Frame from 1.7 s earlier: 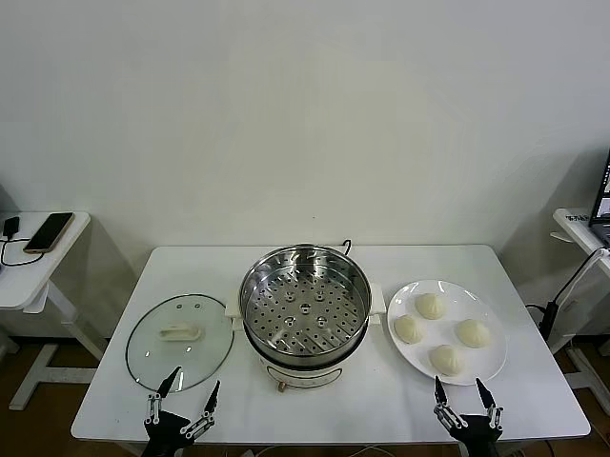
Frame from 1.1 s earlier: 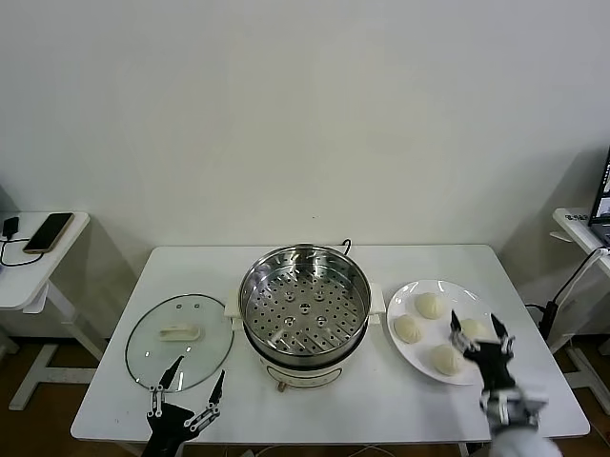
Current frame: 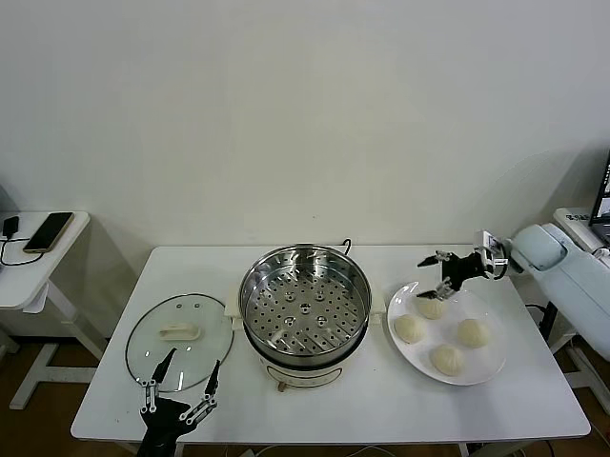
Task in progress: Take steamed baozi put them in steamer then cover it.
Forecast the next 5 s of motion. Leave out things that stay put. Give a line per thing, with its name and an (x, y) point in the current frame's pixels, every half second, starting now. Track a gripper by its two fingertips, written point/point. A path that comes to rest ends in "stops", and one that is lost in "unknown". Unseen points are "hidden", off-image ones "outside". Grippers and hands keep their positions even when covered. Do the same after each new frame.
white baozi: (431, 306) (430, 306) (429, 306) (408, 284) (372, 248) (330, 257) (309, 273) (304, 277) stops
robot's left gripper: (172, 348)/(218, 360) (172, 348)/(218, 359) (171, 350)/(217, 360) (169, 348)/(216, 358) (168, 344)/(215, 354) stops
robot's right gripper: (427, 276)/(429, 307) (438, 286)/(446, 316) (432, 293)/(440, 318) (425, 278)/(436, 300) (359, 230)/(382, 248) (312, 256)/(341, 263) (293, 274)/(324, 278) (295, 265)/(330, 274) (362, 239)/(387, 266) (403, 279)/(419, 308) (404, 306)/(418, 335)

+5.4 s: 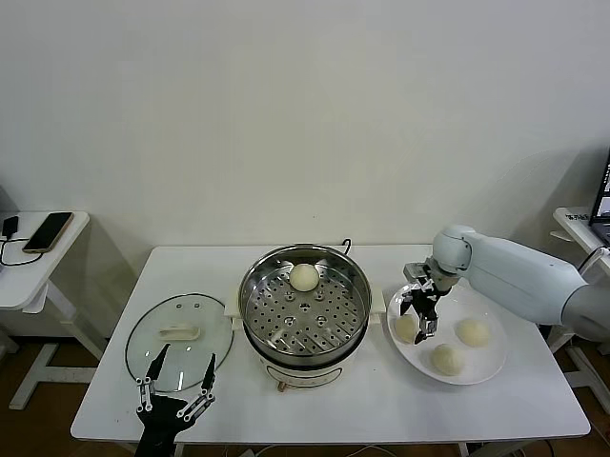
white baozi: (409, 328) (410, 323) (365, 306) (320, 289) (280, 300) (273, 309) stops
white baozi: (447, 359) (447, 359) (447, 359) (447, 359) (447, 359) (447, 359) (447, 359) (447, 359) (447, 359) (440, 353) (403, 324)
robot's left gripper: (166, 344)/(214, 353) (165, 342)/(213, 351) (169, 335)/(217, 345) (175, 331)/(223, 342) (176, 330)/(224, 341) (176, 330)/(223, 341) (179, 331)/(227, 342) (178, 333)/(226, 344) (175, 336)/(223, 346) stops
robot's right gripper: (405, 315)/(419, 344) (408, 307)/(421, 332) (386, 250)/(402, 276) (314, 264)/(330, 289) (276, 291)/(290, 316) (269, 291)/(285, 321) (325, 259)/(347, 289) (422, 285)/(446, 315) (438, 329)/(462, 359) (441, 344)/(465, 375) (437, 337)/(455, 362)

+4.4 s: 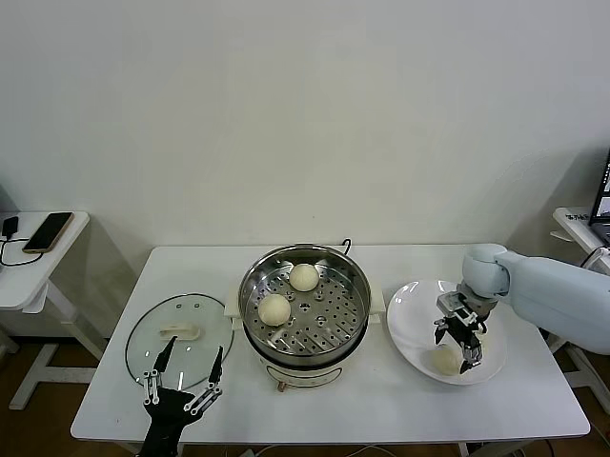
white baozi: (447, 359) (410, 330) (373, 301) (336, 272) (319, 313) (314, 329) (311, 335) stops
robot's right gripper: (441, 343)/(465, 374) (439, 343)/(458, 369) (402, 272)/(422, 295) (321, 271)/(352, 284) (305, 317)/(336, 316) (299, 339)/(330, 332) (295, 323)/(334, 316) (351, 248)/(384, 272) (448, 269)/(468, 300) (471, 306)/(488, 337) (472, 316)/(487, 348)

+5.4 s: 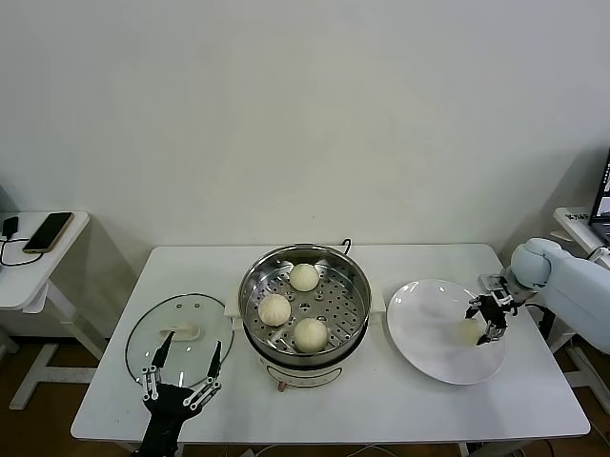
white baozi: (471, 331) (454, 285) (371, 269) (344, 288) (342, 295) (341, 301) stops
robot's left gripper: (170, 332)/(219, 341) (175, 330)/(224, 341) (182, 328)/(231, 340) (178, 327)/(227, 338) (174, 328)/(223, 338) (171, 327)/(220, 337) (168, 322)/(218, 333) (157, 315)/(205, 327) (157, 317)/(189, 336) (164, 329)/(178, 351) (168, 315)/(177, 335)
robot's right gripper: (471, 318)/(483, 344) (450, 273)/(463, 298) (370, 258)/(386, 284) (342, 276)/(358, 301) (341, 284)/(357, 308) (334, 282)/(352, 312) (319, 260)/(335, 295) (317, 174)/(305, 212) (407, 176)/(371, 191) (457, 247)/(418, 248) (466, 284)/(428, 283)

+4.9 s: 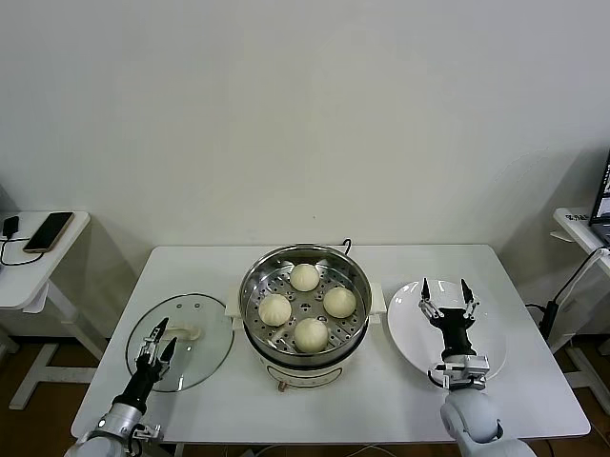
glass lid with white handle: (179, 343) (180, 342) (179, 340) (170, 327) (150, 286) (226, 284) (286, 288) (301, 296) stops
robot's left gripper: (167, 319)/(176, 339) (173, 303)/(180, 323) (177, 300)/(182, 315) (174, 302)/(175, 305) (145, 258)/(147, 261) (208, 224)/(210, 227) (278, 244)/(279, 248) (298, 252)/(298, 256) (304, 254)/(305, 258) (307, 257)/(307, 261) (306, 259)/(305, 263)
robot's right gripper: (465, 280)/(427, 278) (470, 296)/(432, 293) (471, 299)/(432, 297) (470, 300)/(431, 297) stops

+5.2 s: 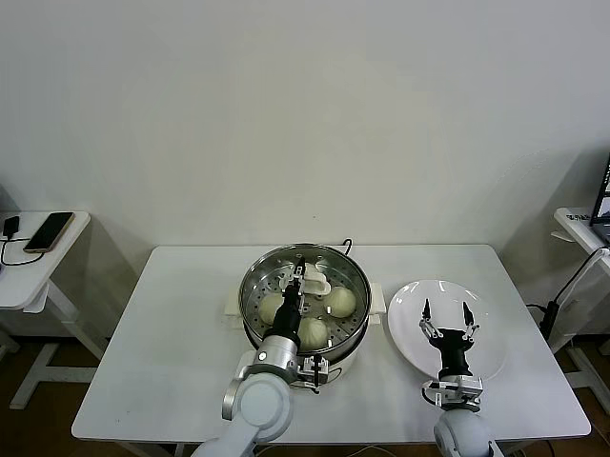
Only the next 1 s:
robot's left gripper: (305, 259)/(305, 265) (294, 258)/(297, 282) (234, 245)/(262, 274)

